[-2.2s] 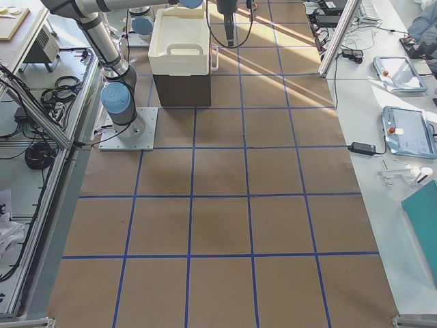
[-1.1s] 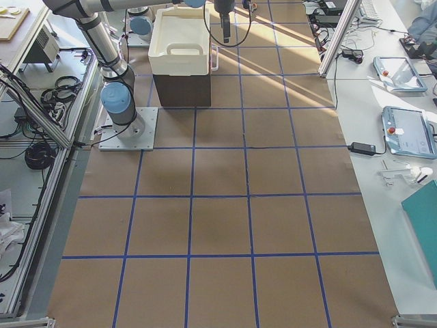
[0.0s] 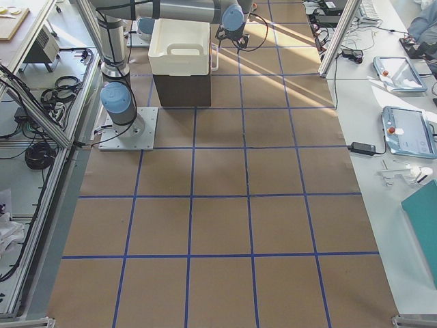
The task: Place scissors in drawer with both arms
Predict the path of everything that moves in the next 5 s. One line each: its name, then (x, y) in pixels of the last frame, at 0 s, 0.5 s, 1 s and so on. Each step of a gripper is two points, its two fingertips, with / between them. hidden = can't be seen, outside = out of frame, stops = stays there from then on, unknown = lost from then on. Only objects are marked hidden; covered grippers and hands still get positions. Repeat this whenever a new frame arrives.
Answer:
wooden drawer with white handle: (194, 61) (194, 61) (194, 61) (200, 62) (207, 62) (214, 62) (220, 62) (226, 63) (228, 63) stops
left gripper: (218, 46)/(238, 52) (217, 52)/(235, 56) (215, 57)/(232, 61) (221, 59)/(236, 62) (228, 59)/(242, 62) (236, 60)/(249, 62) (242, 61)/(254, 62) (248, 62)/(260, 63) (250, 61)/(263, 61) (251, 59)/(266, 59) (248, 55)/(265, 56)

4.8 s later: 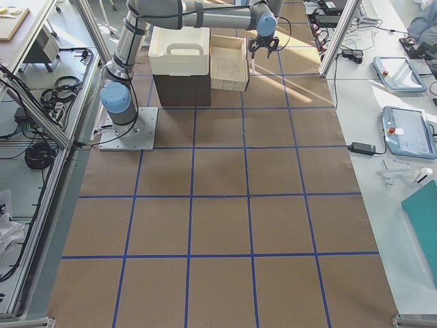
orange-handled scissors: hidden hidden hidden (253, 7) (250, 13) (244, 22) (239, 31) (234, 38) (229, 44) (227, 49) (228, 52)
left gripper: (252, 58)/(268, 58) (242, 50)/(260, 52) (231, 41)/(252, 46) (217, 42)/(230, 47) (212, 43)/(219, 47) (212, 44)/(215, 44) (211, 46)/(211, 41) stops
right gripper: outside outside outside (252, 6)/(257, 6) (248, 12)/(253, 12) (243, 21)/(248, 21) (237, 30)/(243, 30) (232, 37)/(238, 37) (227, 43)/(233, 44) (224, 45)/(231, 46) (224, 40)/(234, 41)

